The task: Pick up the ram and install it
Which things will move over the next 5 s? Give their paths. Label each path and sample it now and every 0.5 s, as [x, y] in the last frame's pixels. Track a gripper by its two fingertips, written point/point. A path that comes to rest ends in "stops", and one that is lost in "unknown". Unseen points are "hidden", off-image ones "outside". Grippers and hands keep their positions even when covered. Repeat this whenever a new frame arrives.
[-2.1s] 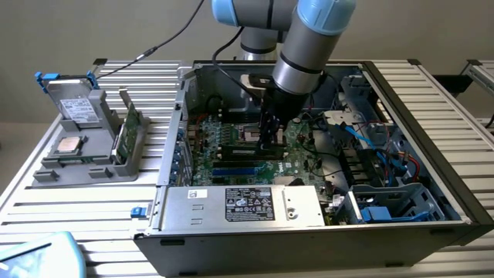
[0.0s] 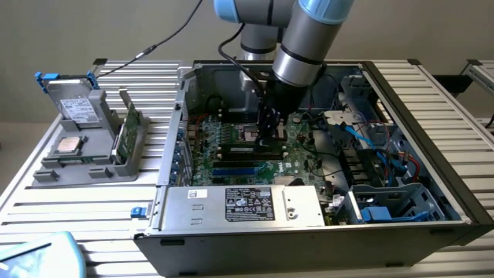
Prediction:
green RAM stick: [251, 150] [251, 148] [250, 146] [250, 144] [250, 140] [250, 137] [251, 137] [251, 137] stops
gripper: [258, 148]/[258, 150] [257, 147]/[258, 148] [257, 147]/[258, 148] [258, 142]/[258, 144] [258, 135]/[258, 137] [258, 135]/[259, 136] [258, 135]/[259, 136] [260, 135]/[260, 137] [261, 136]/[261, 138] stops

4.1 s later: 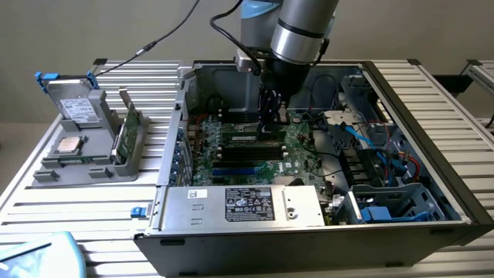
green RAM stick: [253, 138] [254, 139] [254, 139] [255, 140] [254, 141] [254, 142] [253, 145] [252, 147] stops
gripper: [261, 136]/[261, 138] [262, 137]/[262, 138] [264, 137]/[264, 138] [263, 137]/[263, 139] [262, 139]/[262, 140] [261, 141]/[261, 142] [260, 144]/[260, 145] [259, 146]/[259, 148] stops

